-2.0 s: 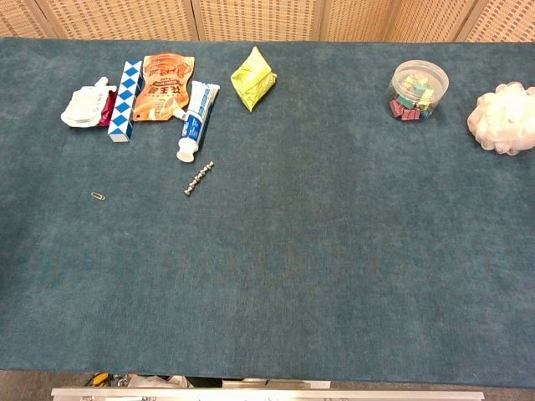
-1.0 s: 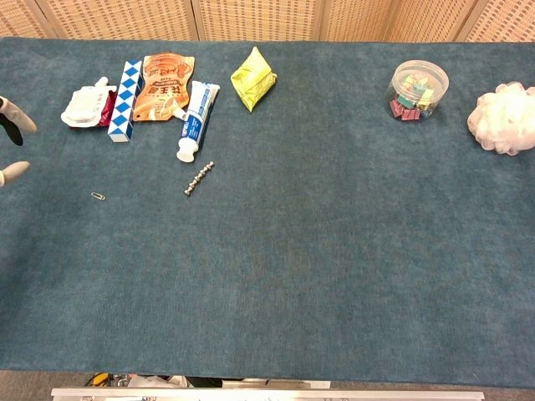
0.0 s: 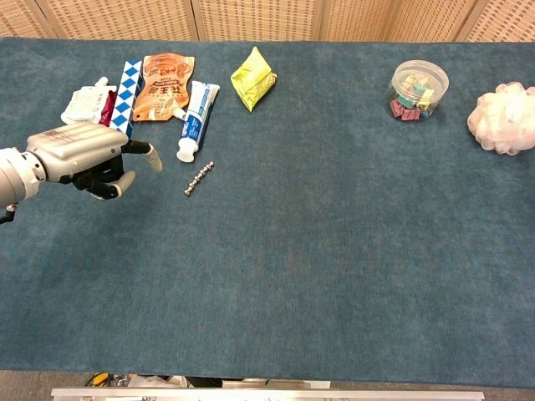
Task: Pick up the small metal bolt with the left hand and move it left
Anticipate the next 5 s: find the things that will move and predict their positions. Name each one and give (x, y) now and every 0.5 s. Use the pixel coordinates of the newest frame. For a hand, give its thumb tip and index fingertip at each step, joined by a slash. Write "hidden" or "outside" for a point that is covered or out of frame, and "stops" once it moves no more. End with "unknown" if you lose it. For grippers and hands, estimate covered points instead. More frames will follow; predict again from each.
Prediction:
small beaded metal bolt: (199, 179) (199, 179) (199, 179) (200, 181) (203, 190) (202, 201) (202, 203) (202, 202) (195, 198) (187, 195) (187, 195)
left robot hand: (133, 174)/(160, 170) (159, 173)/(185, 168) (172, 170)/(195, 167) (173, 172)/(195, 170) (179, 186)/(200, 184) (176, 195)/(198, 196) (174, 217)/(197, 218) (169, 217)/(190, 219) (156, 199)/(177, 201) (159, 189)/(179, 186) (186, 196)/(198, 187)

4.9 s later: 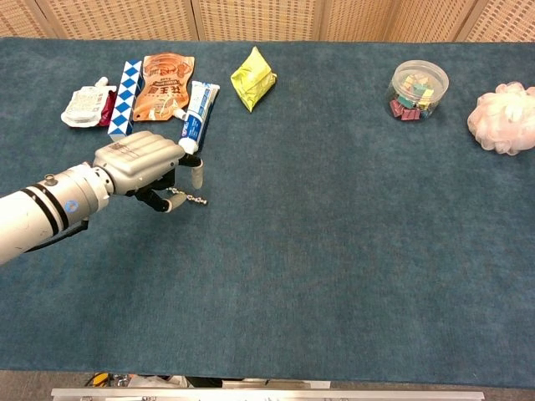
left robot hand: (184, 196)/(197, 186) (195, 195)/(203, 188) (191, 203)/(200, 195) (192, 208)/(202, 198) (196, 204)/(201, 199) (197, 204)/(206, 195) (193, 216)/(208, 192) (191, 222)/(202, 196) (195, 216)/(200, 198) (199, 211)/(202, 197) (198, 208)/(199, 197)

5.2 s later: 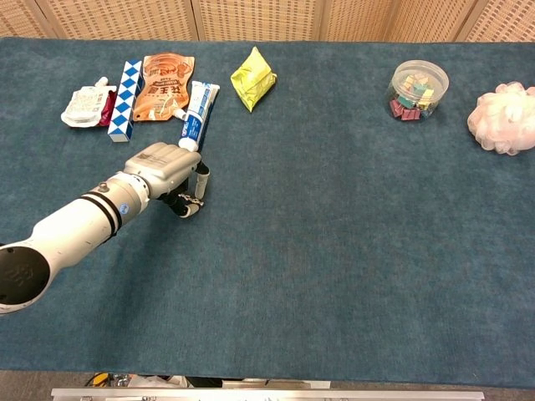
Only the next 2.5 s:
small beaded metal bolt: (185, 197) (185, 196) (178, 185) (153, 170) (119, 172) (101, 180)
left robot hand: (197, 206)/(198, 197) (198, 203)/(197, 195) (189, 190)/(189, 181) (160, 166)/(157, 159) (123, 172)/(121, 163) (105, 178)/(101, 168)

